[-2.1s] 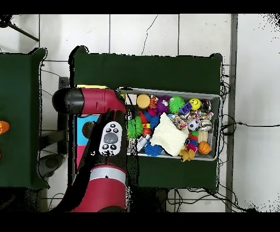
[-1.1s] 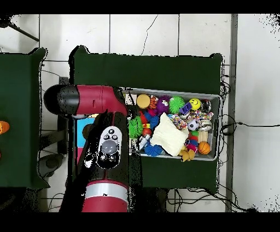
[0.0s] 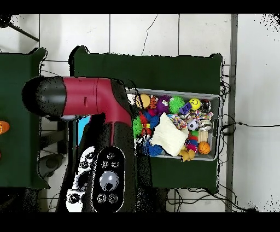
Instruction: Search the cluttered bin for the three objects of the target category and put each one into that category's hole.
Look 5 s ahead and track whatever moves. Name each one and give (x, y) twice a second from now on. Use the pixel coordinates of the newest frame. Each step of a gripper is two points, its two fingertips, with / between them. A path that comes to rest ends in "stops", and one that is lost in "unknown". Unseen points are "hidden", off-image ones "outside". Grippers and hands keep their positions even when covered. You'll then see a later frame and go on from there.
gripper: (83, 98)/(94, 98) (89, 94)/(100, 95) (94, 92)/(104, 93) (86, 96)/(96, 97) (96, 92)/(106, 93) (138, 83)/(147, 85) (157, 76)/(167, 78) (153, 76)/(163, 78) (160, 80)/(170, 82) (181, 80)/(190, 82) (185, 82)/(194, 83)

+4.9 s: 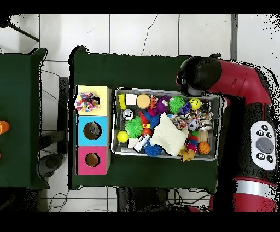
gripper: (187, 81)/(197, 82) (175, 85)/(184, 86) (168, 83)/(178, 84) (163, 80)/(173, 80) (161, 78)/(172, 78) (166, 75)/(176, 75) (168, 75)/(179, 76) (168, 74)/(178, 75) (174, 72)/(184, 72) (179, 79)/(188, 79) (170, 93)/(180, 92)

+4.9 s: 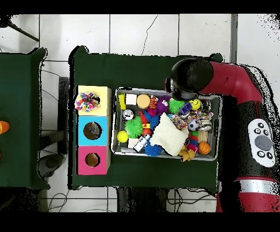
gripper: (174, 88)/(183, 88) (169, 94)/(179, 93) (171, 93)/(180, 92) (177, 94)/(187, 94) (182, 97)/(191, 97) (181, 97)/(190, 96) (175, 97)/(184, 96) (176, 101)/(185, 99) (184, 104)/(194, 103) (180, 114)/(189, 113) (176, 119)/(186, 118)

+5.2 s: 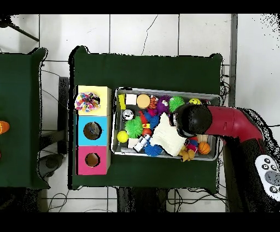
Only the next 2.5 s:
gripper: (177, 119)/(186, 118) (177, 116)/(186, 115) (177, 103)/(186, 102) (176, 91)/(185, 90) (169, 94)/(177, 93) (169, 93)/(178, 92)

